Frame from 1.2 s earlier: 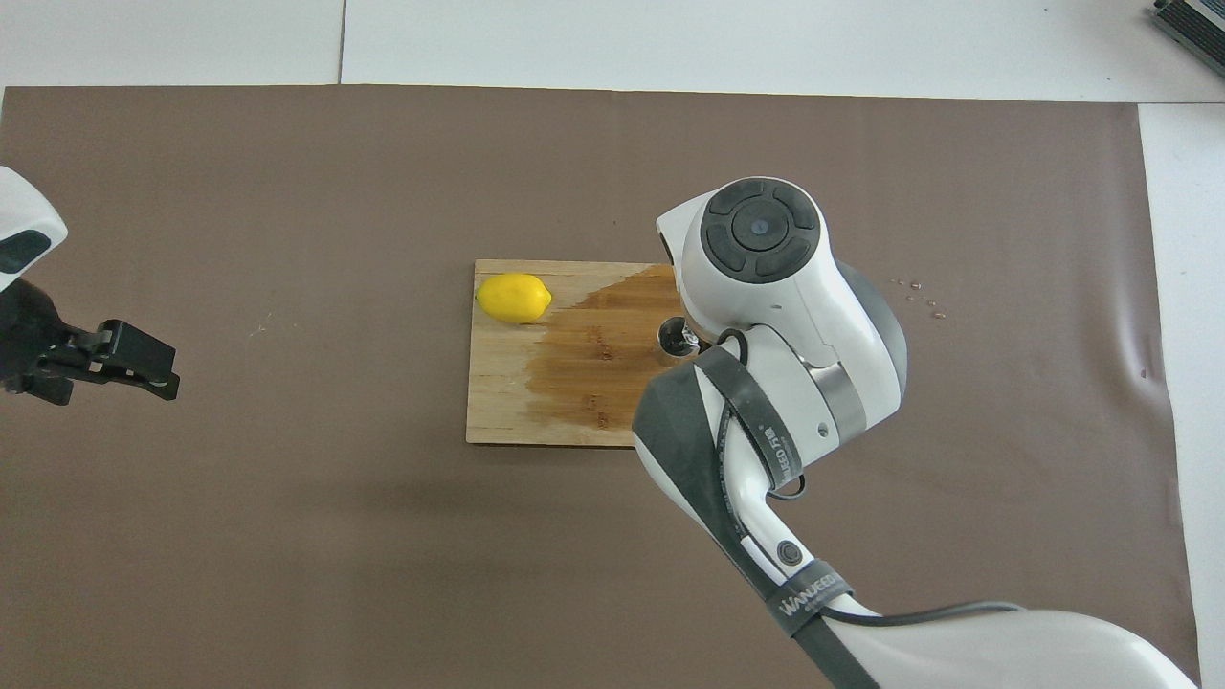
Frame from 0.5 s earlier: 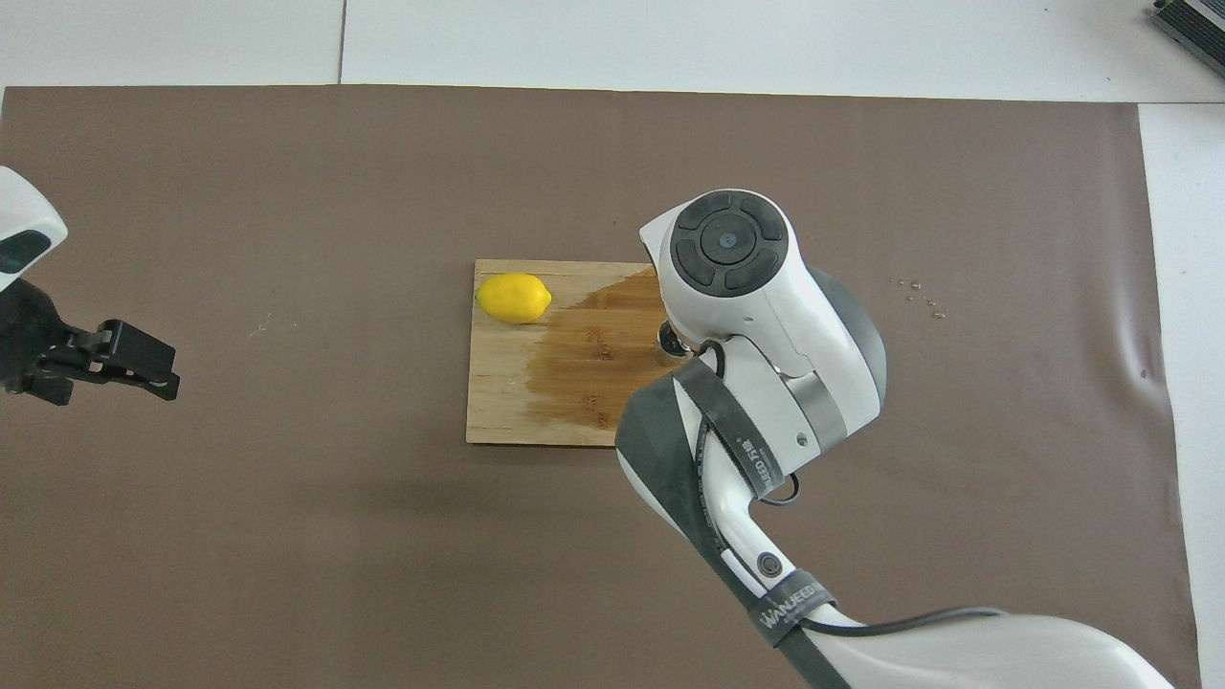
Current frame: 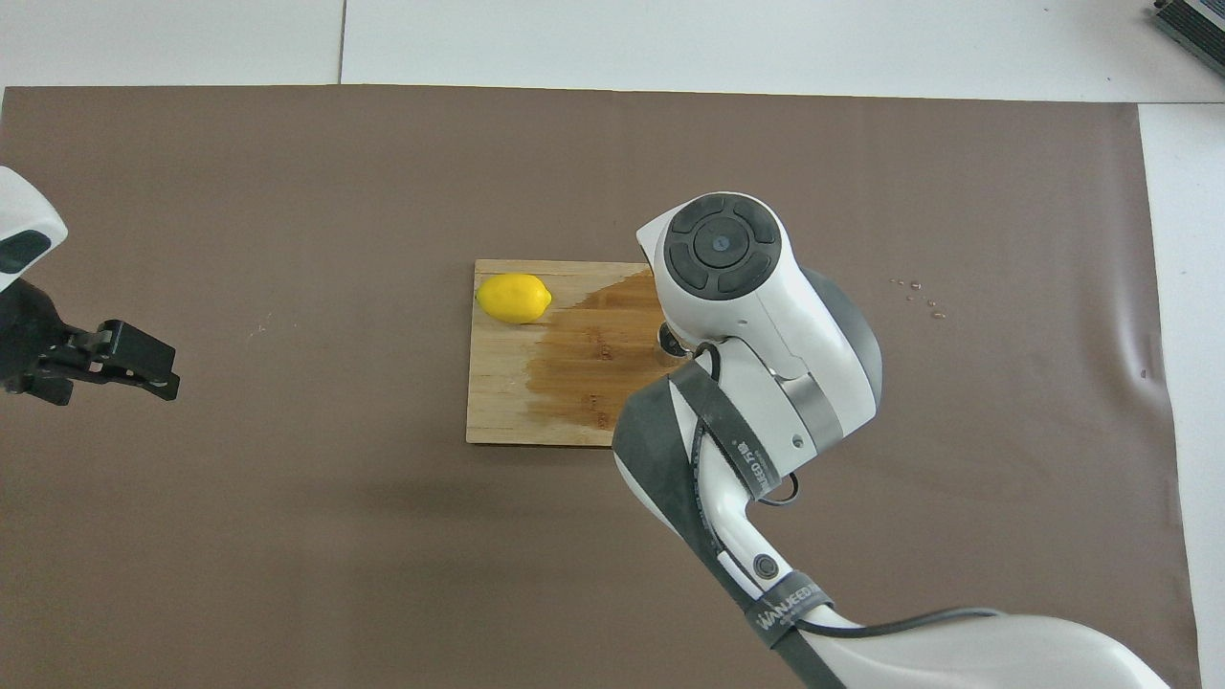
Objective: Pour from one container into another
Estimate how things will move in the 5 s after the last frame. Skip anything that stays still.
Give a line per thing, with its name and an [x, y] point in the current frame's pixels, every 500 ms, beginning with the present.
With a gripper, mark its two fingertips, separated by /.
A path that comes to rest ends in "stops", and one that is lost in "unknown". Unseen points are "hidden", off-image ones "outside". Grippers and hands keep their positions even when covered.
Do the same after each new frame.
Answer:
small clear glass: hidden hidden hidden [691, 325] [763, 297] [869, 288] [960, 286] [962, 315] [955, 322] stops
robot's right gripper: [718, 318]/[707, 356] [720, 316]/[709, 353] [720, 315]/[708, 353] [709, 316]/[698, 354] [770, 276]/[759, 314] [883, 247]/[875, 283] [955, 273]/[951, 307] [951, 299]/[951, 332] [945, 303]/[947, 339] [945, 298]/[948, 348] [959, 267]/[958, 334]

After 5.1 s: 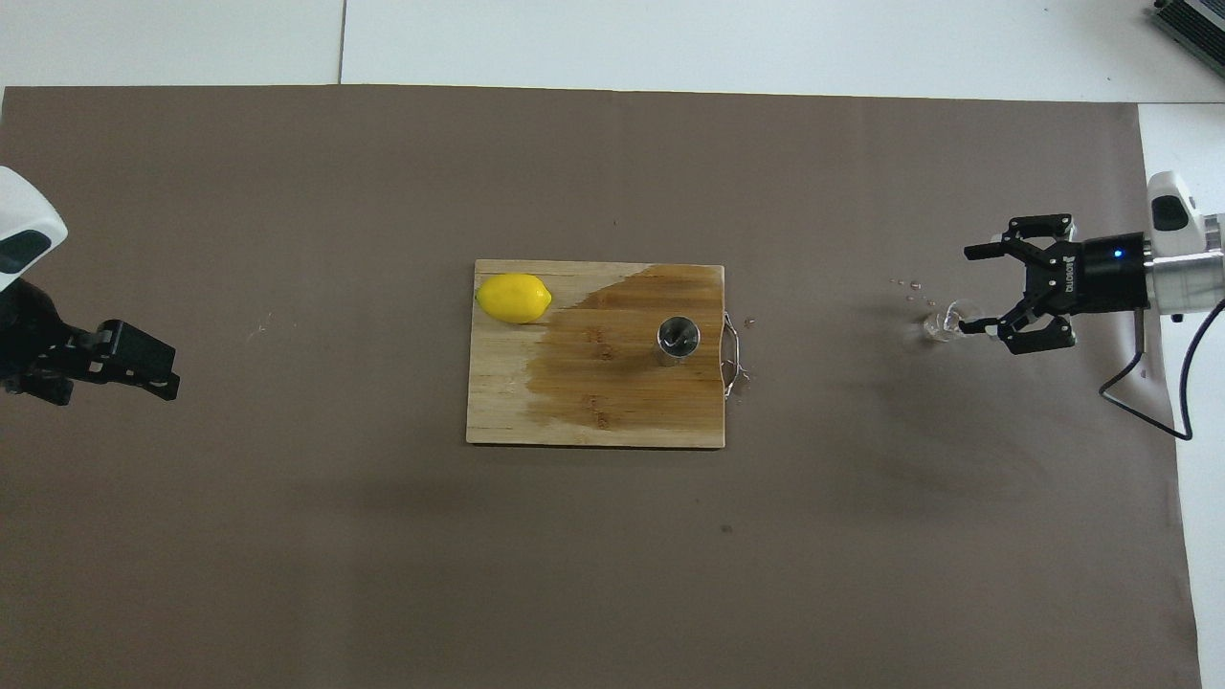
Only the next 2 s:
robot's right gripper: [965, 255]/[960, 323] [1015, 226]/[981, 274] [1061, 227]/[982, 244] [1169, 281]/[1069, 265] outside/[1132, 322]

